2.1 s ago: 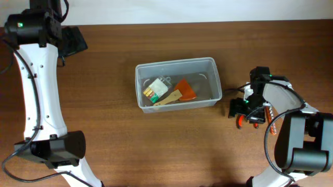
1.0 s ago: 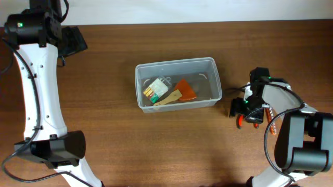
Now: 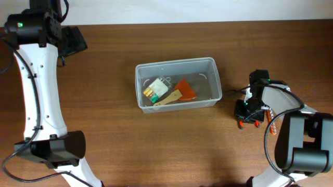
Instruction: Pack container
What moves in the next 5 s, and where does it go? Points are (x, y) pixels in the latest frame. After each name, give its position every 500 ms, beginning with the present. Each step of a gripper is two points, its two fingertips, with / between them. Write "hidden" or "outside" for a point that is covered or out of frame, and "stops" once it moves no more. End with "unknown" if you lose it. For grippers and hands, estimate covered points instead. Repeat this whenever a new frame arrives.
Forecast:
red-handled pliers: (249, 117) (249, 116) (259, 84) (234, 73) (206, 77) (197, 82) (195, 86) stops
robot's right gripper: (239, 120)/(241, 121) (240, 119)/(240, 119) (250, 84)/(251, 84) (219, 77)/(220, 76) (194, 76)/(194, 76) (190, 84)/(190, 84) (185, 89)/(196, 87) (237, 53)/(254, 54) (303, 70)/(322, 77) (277, 98)/(294, 103) (264, 113)/(281, 117)

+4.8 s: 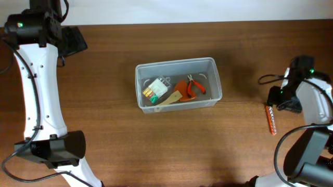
orange socket rail: (271, 119) (271, 119) (271, 119) (269, 119) (267, 119) (275, 97) (259, 79) (221, 76) (206, 85) (203, 90) (201, 86)
robot's right gripper: (269, 106)/(285, 110) (263, 114)/(280, 117) (262, 116)/(277, 118) (264, 116)/(271, 117) (266, 117)/(268, 118) (278, 95)/(280, 96) (257, 68)/(259, 68) (212, 71)/(213, 70) (201, 82)/(203, 81) (200, 87)/(202, 86) (197, 81)/(200, 80)

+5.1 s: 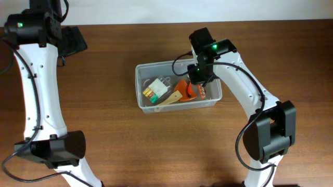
orange socket rail: (200, 85) (198, 86) (196, 88) stops
robot's left gripper: (48, 58)/(77, 46) (48, 58)/(77, 46) (48, 58)/(77, 46) (48, 58)/(77, 46) (48, 58)/(77, 46) (47, 58)/(77, 46) (48, 58)/(77, 46) (32, 34)/(66, 18) outside/(32, 67) (52, 119)/(82, 107) (78, 121)/(101, 112)
robot's right gripper: (197, 80)/(199, 79) (196, 84)/(199, 84) (194, 90)/(203, 88) (212, 55)/(226, 54) (275, 35)/(307, 42) stops

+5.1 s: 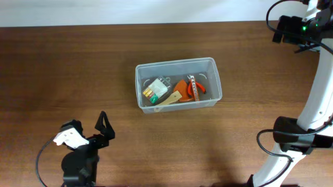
robot's left gripper: (80, 122)/(102, 112) (82, 125)/(104, 116) (83, 126)/(105, 117) stops
robot's right gripper: (275, 35)/(307, 42) (275, 35)/(307, 42) (275, 35)/(307, 42) (275, 35)/(307, 42) (275, 35)/(307, 42) (275, 35)/(307, 42) (303, 34)/outside (325, 83)/outside (320, 109)/outside (271, 103)/(308, 106) (246, 109)/(276, 110)

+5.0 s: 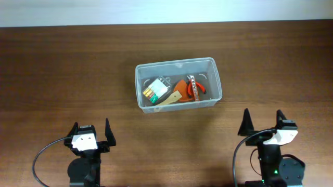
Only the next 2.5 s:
robot's right gripper: (246, 109)/(276, 110) (241, 113)/(269, 114) (239, 111)/(266, 111) (239, 111)/(266, 112) (237, 114)/(263, 114) (237, 114)/(263, 114)

